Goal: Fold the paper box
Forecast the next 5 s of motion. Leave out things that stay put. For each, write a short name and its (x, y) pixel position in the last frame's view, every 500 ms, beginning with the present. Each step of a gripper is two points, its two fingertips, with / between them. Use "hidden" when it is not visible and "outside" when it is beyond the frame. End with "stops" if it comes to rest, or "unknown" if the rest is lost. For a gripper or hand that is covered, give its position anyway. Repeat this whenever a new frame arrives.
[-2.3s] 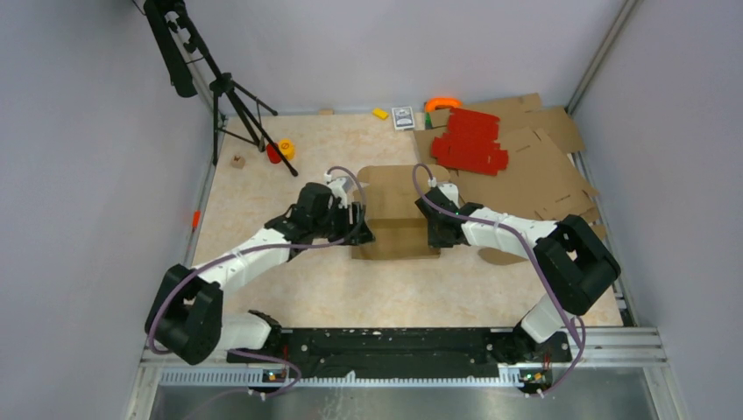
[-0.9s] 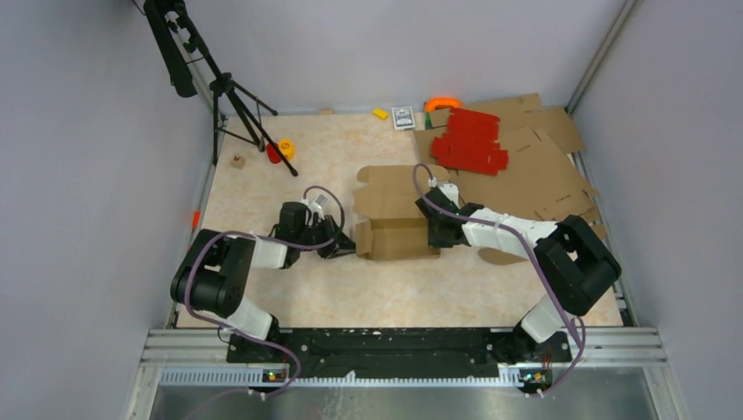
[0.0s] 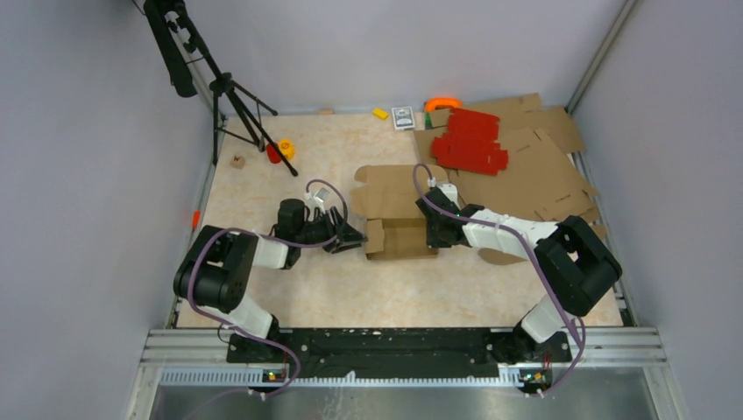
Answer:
robot's right gripper: (434, 242)/(434, 242) (434, 242)/(434, 242) (434, 241)/(434, 241) (433, 242)/(433, 242) (432, 242)/(432, 242) (430, 242)/(430, 242) (429, 242)/(429, 242) (429, 244)/(429, 244) (433, 247)/(433, 247) (427, 245)/(433, 245) (414, 241)/(434, 240)

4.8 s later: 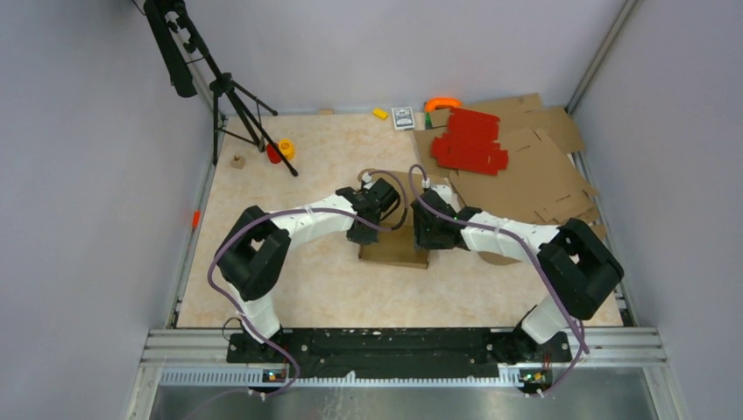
brown cardboard box: (398, 217) (399, 220) (399, 216) (401, 208) (400, 208) (400, 206) (400, 203) (397, 199) (395, 205) (393, 214) (383, 195)
robot's left gripper: (362, 242)/(362, 242) (355, 233)/(370, 235) (327, 208)/(352, 203) (335, 209)/(353, 200) (349, 204)/(359, 198) (362, 201)/(364, 199) (364, 191)/(364, 191) (365, 184)/(365, 184) (359, 198)/(359, 198) (359, 209)/(359, 209) (354, 192)/(354, 192)
robot's right gripper: (418, 243)/(434, 242) (417, 229)/(445, 229) (438, 202)/(466, 208) (436, 203)/(458, 211) (437, 202)/(448, 207) (438, 202)/(439, 203) (431, 191)/(431, 191) (429, 173)/(429, 173) (422, 186)/(422, 186) (423, 197)/(423, 197) (414, 181)/(415, 181)

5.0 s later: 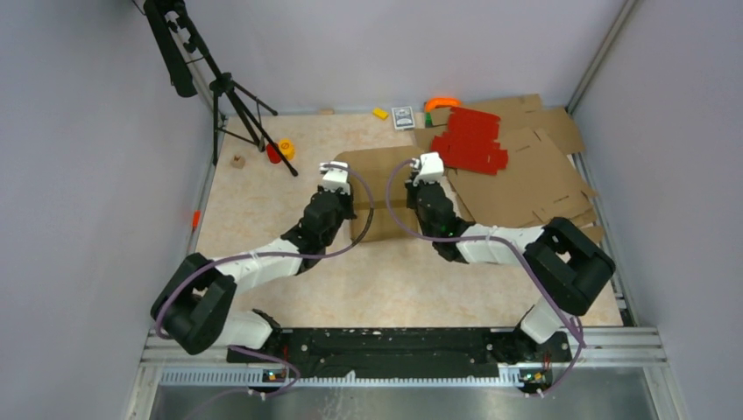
brown cardboard box: (382, 194) (379, 193) (386, 191) (391, 192) (392, 194) (387, 197) (387, 197) (395, 184) (394, 192) stops
robot's left gripper: (352, 190)/(352, 190) (348, 182)/(348, 182) (354, 181)/(354, 181) (355, 183)/(355, 183) (356, 184)/(356, 184) (357, 185)/(357, 185) (356, 185)/(356, 185) (341, 184)/(357, 186) (335, 172)/(356, 176) (344, 162)/(363, 172) (357, 161)/(364, 165)
robot's right gripper: (411, 177)/(412, 177) (401, 185)/(414, 182) (410, 180)/(429, 180) (424, 153)/(449, 151) (410, 155)/(429, 151) (408, 173)/(414, 172) (410, 179)/(410, 179) (413, 171)/(413, 171) (414, 177)/(414, 177) (409, 182)/(409, 182) (410, 182)/(410, 182)

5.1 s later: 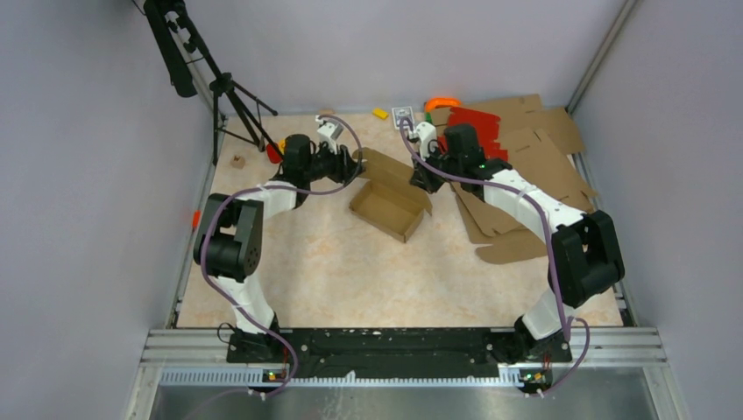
brown cardboard box: (390, 195) (388, 195) (385, 197) (386, 202) (388, 207) (390, 208) (392, 207) (394, 207) (399, 215) stops
robot's left gripper: (358, 165)/(365, 168) (366, 175)/(366, 175) (363, 186)/(363, 186) (360, 197)/(360, 197) (362, 199)/(362, 199) (364, 200)/(364, 200) (363, 200)/(363, 200) (364, 201)/(364, 201) (362, 208)/(371, 210) (343, 226)/(361, 229) (357, 200)/(381, 212)
robot's right gripper: (410, 182)/(410, 182) (410, 179)/(410, 179) (402, 188)/(403, 187) (410, 193)/(420, 186) (421, 207)/(437, 200) (427, 204)/(434, 203) (421, 198)/(424, 199) (428, 206)/(428, 206) (432, 212)/(432, 212) stops

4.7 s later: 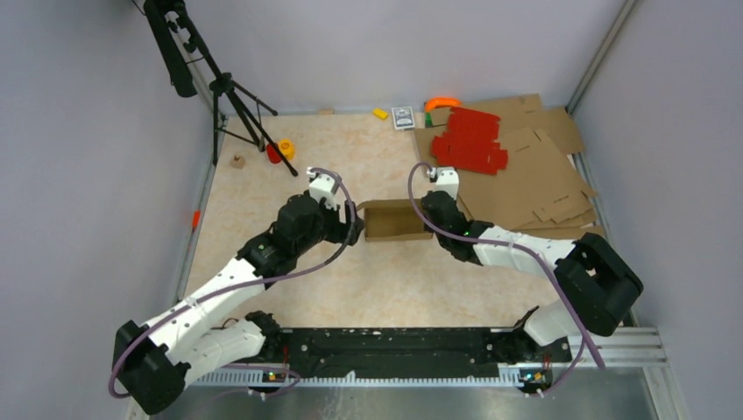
robot's left gripper: (340, 216)/(364, 223) (368, 204)/(384, 215) (384, 211)/(384, 211) (387, 225)/(387, 225) (391, 232)/(393, 233) (394, 232)/(398, 235) (395, 234)/(400, 238) (395, 229)/(406, 237) (366, 189)/(379, 192) (375, 207)/(382, 208) (383, 207)/(387, 208)
robot's right gripper: (431, 210)/(431, 210) (430, 211)/(430, 211) (425, 215)/(435, 214) (430, 214)/(442, 212) (425, 208)/(445, 209) (412, 204)/(435, 217) (408, 198)/(428, 216) (404, 209)/(418, 222) (406, 211)/(417, 222) (404, 210)/(416, 220) (401, 209)/(411, 219)

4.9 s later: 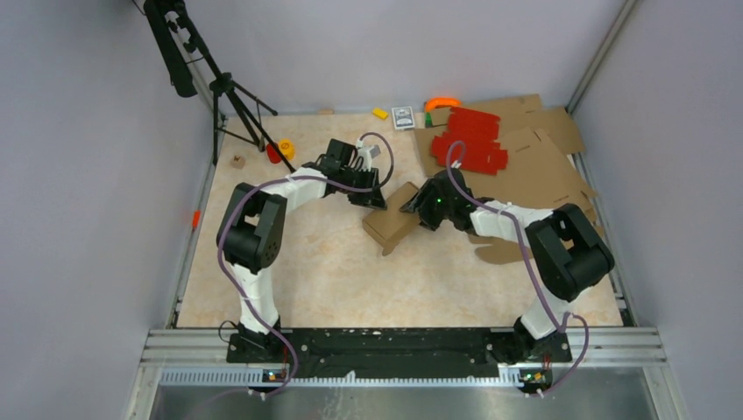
brown cardboard box: (395, 217) (402, 218) (398, 218) (398, 217) (402, 218) (406, 220) (408, 221) (410, 223) (401, 233) (392, 244) (392, 245)
robot's left gripper: (382, 207)/(387, 208) (387, 208)/(392, 208) (385, 208)/(390, 208) (384, 205)/(389, 205) (386, 208)/(392, 208) (387, 209)/(393, 209) (369, 213)/(385, 214) (366, 249)/(366, 249) (361, 239)/(361, 239) (348, 225)/(351, 225) (349, 273)/(350, 273)
robot's right gripper: (401, 209)/(411, 219) (384, 222)/(405, 238) (383, 232)/(393, 241) (376, 221)/(392, 236) (386, 215)/(408, 233) (421, 209)/(447, 221) (448, 188)/(476, 193) (421, 189)/(437, 189) (423, 220)/(429, 222) (417, 227)/(440, 226) (397, 216)/(412, 213)

